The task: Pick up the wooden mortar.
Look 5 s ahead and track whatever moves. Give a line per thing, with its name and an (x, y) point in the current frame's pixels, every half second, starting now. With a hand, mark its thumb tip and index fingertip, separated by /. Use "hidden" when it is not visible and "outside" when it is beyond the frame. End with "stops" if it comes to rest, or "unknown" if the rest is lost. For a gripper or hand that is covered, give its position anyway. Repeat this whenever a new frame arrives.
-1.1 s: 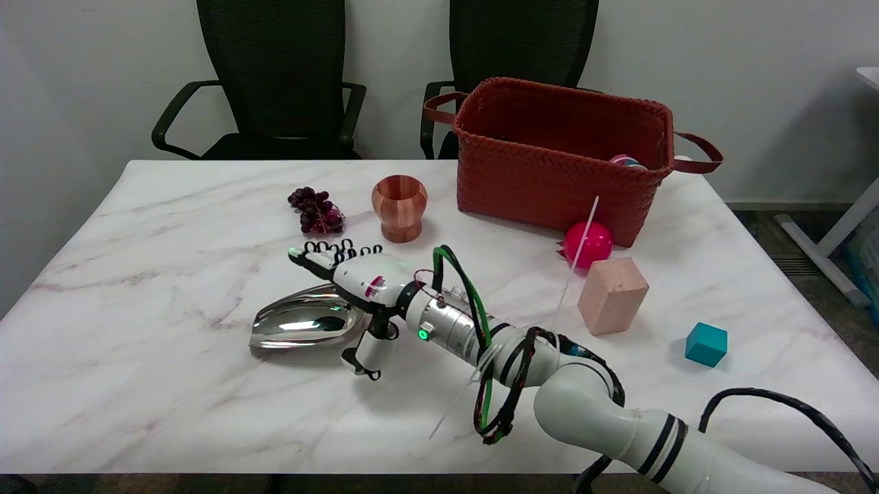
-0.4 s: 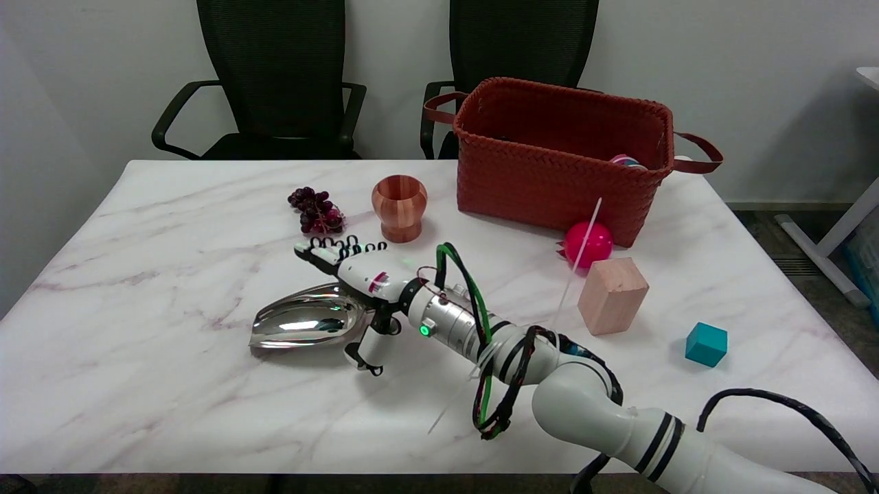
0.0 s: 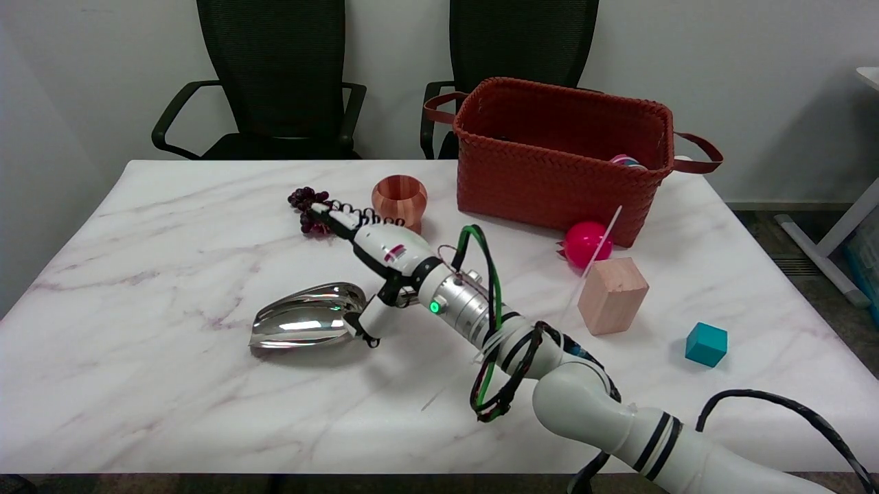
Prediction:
white five-fingered robot hand: (356, 329)/(313, 207) (350, 277)/(347, 161) (360, 243)/(383, 143) (365, 222)/(407, 134) (366, 213)/(419, 127) (361, 207)/(418, 129) (354, 208)/(415, 132) (352, 214)/(417, 137) (357, 217)/(422, 147) (365, 218)/(428, 160) (368, 219)/(426, 170)

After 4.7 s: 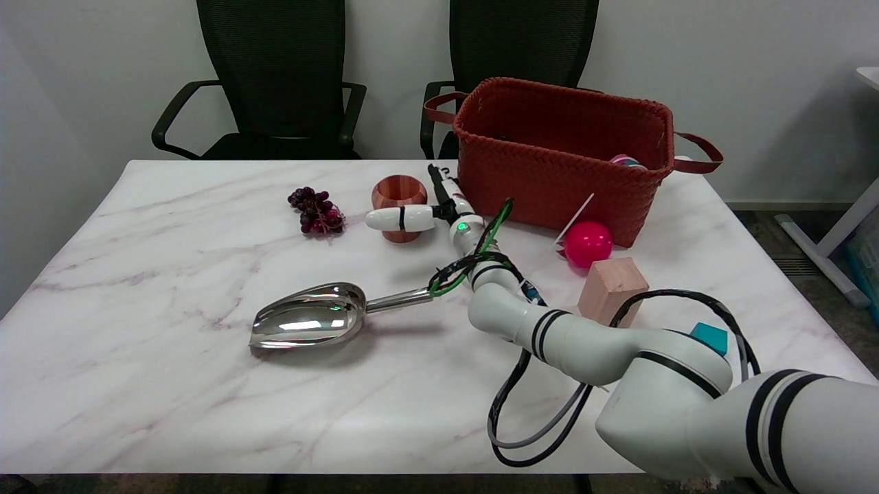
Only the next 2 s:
white five-fingered robot hand: (368, 220)/(431, 166) (368, 219)/(423, 172) (367, 218)/(414, 179) (367, 217)/(405, 185) (363, 203)/(399, 175)

